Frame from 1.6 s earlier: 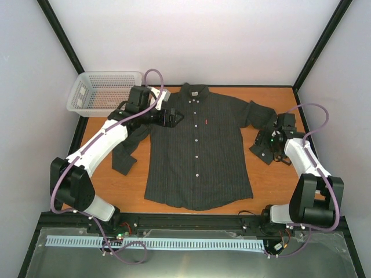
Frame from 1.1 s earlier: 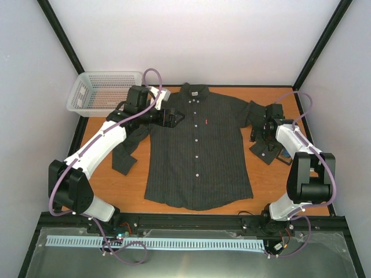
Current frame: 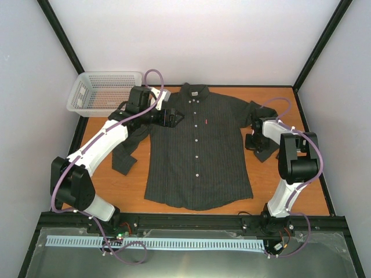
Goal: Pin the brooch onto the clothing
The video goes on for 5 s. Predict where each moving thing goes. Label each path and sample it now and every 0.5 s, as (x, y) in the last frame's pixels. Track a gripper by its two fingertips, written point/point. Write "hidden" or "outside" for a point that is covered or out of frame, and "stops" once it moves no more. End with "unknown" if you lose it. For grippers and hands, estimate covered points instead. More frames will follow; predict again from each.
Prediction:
robot's left gripper: (167, 113)/(184, 117) (168, 114)/(184, 117) (168, 114)/(184, 118) (168, 114)/(184, 118) (168, 114)/(184, 118) (168, 114)/(184, 118) (168, 114)/(184, 118) (167, 114)/(183, 118) (164, 115)/(180, 118) (138, 123)/(156, 120) (119, 163)/(135, 150)
robot's right gripper: (253, 150)/(255, 150) (274, 122)/(274, 122) (297, 110)/(298, 110) (305, 120)/(306, 120) (307, 123)/(314, 123) (257, 109)/(277, 113) (233, 110)/(250, 115) (250, 112)/(267, 119) (247, 105)/(266, 110) (214, 115)/(232, 116) (206, 117)/(224, 117)

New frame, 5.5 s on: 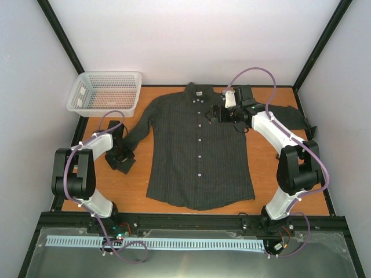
dark pinstriped shirt: (202, 144) (202, 144) (201, 143) (201, 143) (201, 144) (201, 144) (201, 144) (201, 144) (203, 152) stops
robot's left gripper: (119, 167)/(130, 159) (104, 148)/(104, 147) (92, 128)/(93, 128) (72, 162)/(80, 152) (73, 154)/(88, 135) (131, 125)/(147, 119) (166, 140)/(180, 138) (164, 151)/(178, 148) (162, 165)/(176, 160) (164, 120)/(179, 118) (170, 106)/(186, 105)
robot's right gripper: (205, 115)/(222, 116) (204, 117)/(221, 117) (203, 118)/(219, 119) (202, 119)/(218, 120) (202, 119)/(218, 120) (200, 125)/(216, 126) (202, 132)/(218, 134) (208, 146)/(225, 147) (215, 159)/(233, 162) (215, 125)/(233, 128) (224, 106)/(241, 111)

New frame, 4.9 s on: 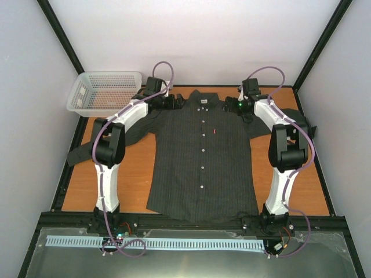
robot's left gripper: (169, 104)/(185, 102) (167, 106)/(183, 104) (161, 104)/(175, 101) (158, 87)/(174, 85) (166, 100)/(181, 103) (170, 108)/(185, 114) (172, 108)/(187, 115) stops
robot's right gripper: (222, 108)/(240, 113) (222, 108)/(238, 113) (220, 101)/(236, 106) (220, 94)/(236, 99) (241, 108)/(262, 113) (272, 148)/(290, 157) (280, 149)/(295, 158) (279, 151)/(292, 159) (279, 150)/(292, 157) (279, 151)/(291, 158) (281, 151)/(289, 156)

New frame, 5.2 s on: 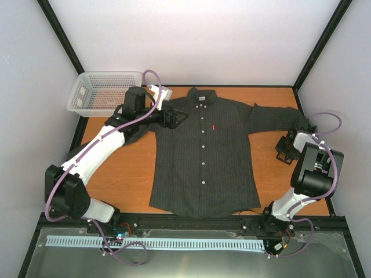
robot's left gripper: (174, 109)/(188, 116) (174, 109)/(188, 116) (175, 109)/(188, 116) (175, 109)/(189, 116) (175, 109)/(189, 117) (175, 109)/(189, 117) (175, 109)/(189, 117) (175, 109)/(189, 117) (174, 109)/(188, 117) (168, 109)/(184, 115) (177, 129)/(186, 125)
robot's right gripper: (281, 151)/(288, 155) (282, 151)/(287, 154) (282, 149)/(286, 152) (277, 146)/(290, 153) (276, 148)/(289, 154) (276, 148)/(288, 153) (277, 149)/(287, 153) (278, 149)/(287, 153) (274, 145)/(283, 149) (214, 143)/(223, 142) (198, 152)/(205, 150)

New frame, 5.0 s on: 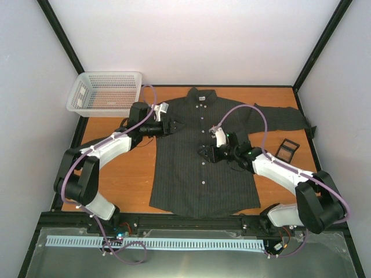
round blue brooch with white back: hidden (197, 143) (196, 143) (196, 143) (196, 143) (189, 136) (188, 141) (188, 142) (191, 138) (193, 141) (190, 150)
robot's left gripper: (178, 129)/(186, 125) (186, 131)/(192, 129) (193, 139)/(197, 138) (195, 142)/(198, 141) (195, 143)/(196, 143) (188, 134)/(188, 134) (186, 140)/(187, 139) (186, 141)/(187, 140) (177, 136)/(186, 131) (184, 136)/(187, 143) (189, 148)/(189, 152)
robot's right gripper: (198, 152)/(205, 149) (193, 148)/(198, 142) (192, 148)/(198, 142) (192, 148)/(198, 142) (192, 148)/(200, 140) (194, 152)/(206, 132) (192, 156)/(194, 141) (188, 145)/(189, 141) (191, 142)/(192, 141) (193, 143)/(193, 142) (192, 152)/(192, 151)

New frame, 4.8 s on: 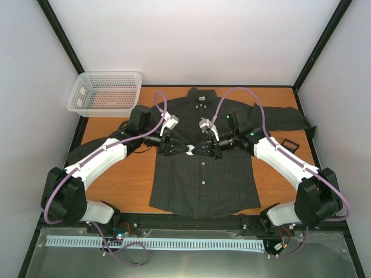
round blue brooch with white back: (190, 150) (190, 150) (190, 151) (190, 151) (190, 149) (189, 137) (188, 126) (187, 128) (188, 131) (188, 137) (189, 137)
robot's left gripper: (188, 144)/(189, 150) (189, 148)/(189, 151) (190, 149)/(190, 150) (190, 148)/(190, 150) (190, 149)/(190, 149) (186, 132)/(187, 132) (186, 124)/(186, 124) (185, 125)/(185, 125) (180, 127)/(183, 132) (184, 133)/(185, 136) (185, 135)/(185, 136)
robot's right gripper: (192, 151)/(192, 151) (192, 152)/(192, 152) (192, 152)/(192, 152) (192, 153)/(192, 152) (192, 153)/(192, 152) (193, 148)/(197, 140) (190, 132)/(191, 129) (189, 129)/(189, 128) (193, 131)/(193, 130) (192, 138)/(192, 137) (192, 138)/(192, 138)

